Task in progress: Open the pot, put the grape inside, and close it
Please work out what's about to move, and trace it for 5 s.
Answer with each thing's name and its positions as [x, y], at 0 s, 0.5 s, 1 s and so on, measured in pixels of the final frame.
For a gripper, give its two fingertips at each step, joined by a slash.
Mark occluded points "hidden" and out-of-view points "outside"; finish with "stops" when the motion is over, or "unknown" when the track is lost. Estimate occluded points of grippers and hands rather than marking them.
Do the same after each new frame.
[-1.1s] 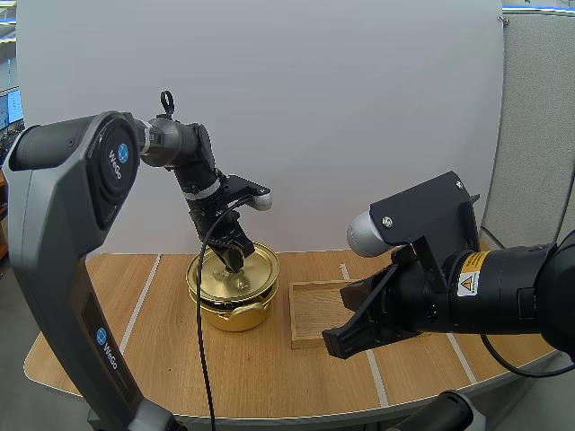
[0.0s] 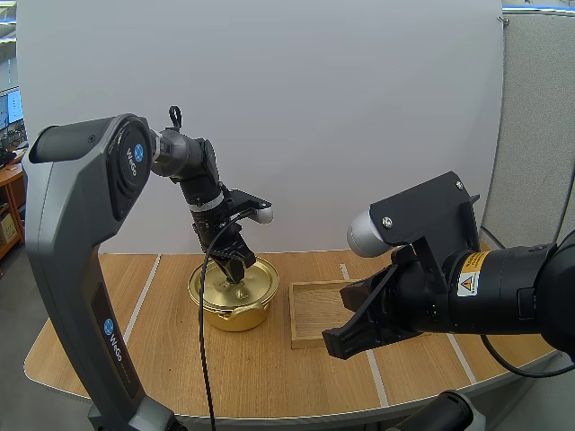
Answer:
left gripper: [236, 279]/[237, 268] [243, 270]/[247, 247] [237, 220]/[241, 193] [217, 158]/[220, 129] [195, 157]/[192, 119] [183, 215]/[171, 163] [197, 302]/[176, 241] [214, 341]/[184, 276] [203, 304]/[160, 235] [196, 287]/[145, 228] [210, 320]/[157, 275]
right gripper: [332, 344]/[348, 296] [332, 345]/[348, 297] [332, 345]/[348, 298] [332, 346]/[348, 299] [332, 347]/[348, 299] [332, 347]/[348, 299] [333, 342]/[352, 296] [338, 319]/[365, 277] [345, 283]/[380, 239] [343, 271]/[383, 227] [336, 318]/[377, 279]

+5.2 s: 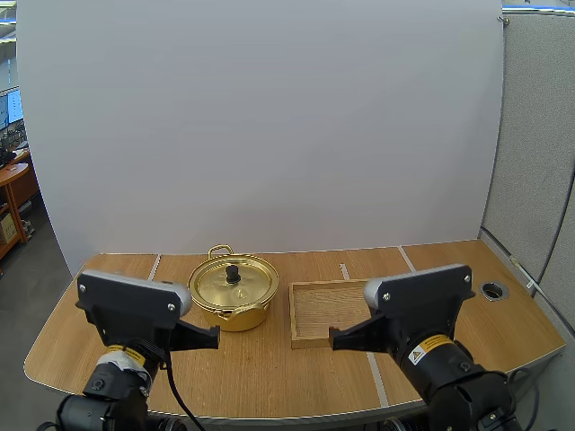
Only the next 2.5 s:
left gripper: [216, 338]/[164, 296] [219, 344]/[168, 305] [221, 348]/[169, 310] stops
right gripper: [333, 339]/[376, 301] [334, 356]/[375, 318] stops

